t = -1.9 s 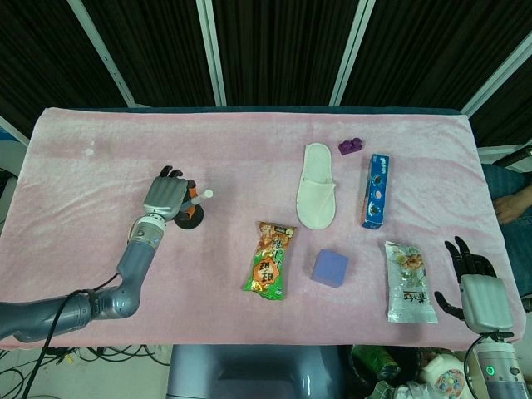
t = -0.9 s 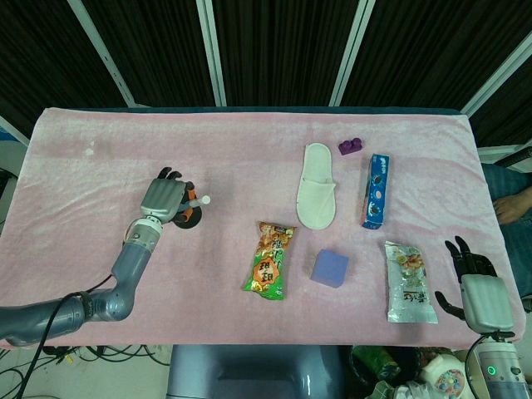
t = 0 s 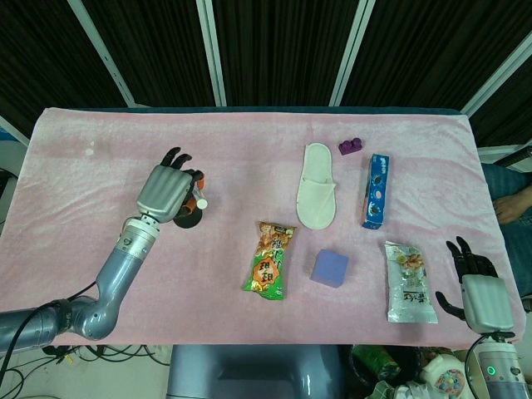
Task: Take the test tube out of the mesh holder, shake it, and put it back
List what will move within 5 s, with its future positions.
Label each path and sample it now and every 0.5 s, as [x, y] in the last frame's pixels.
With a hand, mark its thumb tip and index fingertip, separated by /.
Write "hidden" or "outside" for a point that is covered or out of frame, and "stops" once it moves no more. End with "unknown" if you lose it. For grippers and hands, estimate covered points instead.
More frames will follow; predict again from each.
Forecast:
clear test tube with white stopper: [197, 196] [220, 202] [226, 201] [200, 194] [177, 189] [190, 193] [171, 180] [163, 192] [172, 191] [194, 186] [192, 182]
left robot hand: [193, 201]/[200, 187] [219, 207]/[224, 194] [226, 208]/[230, 194] [197, 200]/[203, 187] [171, 193]/[180, 182] [186, 197]/[193, 186] [173, 188]/[175, 173] [167, 199]/[167, 185] [168, 199]/[175, 185] [192, 193]/[196, 177] [193, 191]/[196, 175]

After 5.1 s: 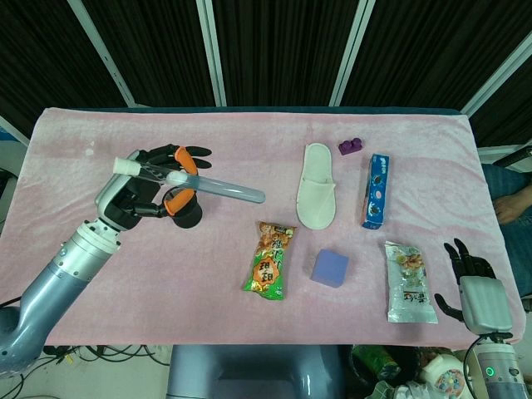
clear test tube with white stopper: [190, 181] [181, 192] [178, 194] [165, 196] [173, 198] [173, 199] [174, 200] [174, 202] [178, 204] [182, 206] [188, 206]
left robot hand: [192, 190]/[194, 175] [185, 200]/[188, 185] [176, 202]/[181, 186] [162, 204]/[169, 186] [171, 204]/[174, 192] [173, 205]/[175, 193] [173, 207]/[175, 193] [174, 208]/[175, 195] [177, 209]/[177, 196] [180, 210]/[181, 198] [182, 213]/[185, 195]

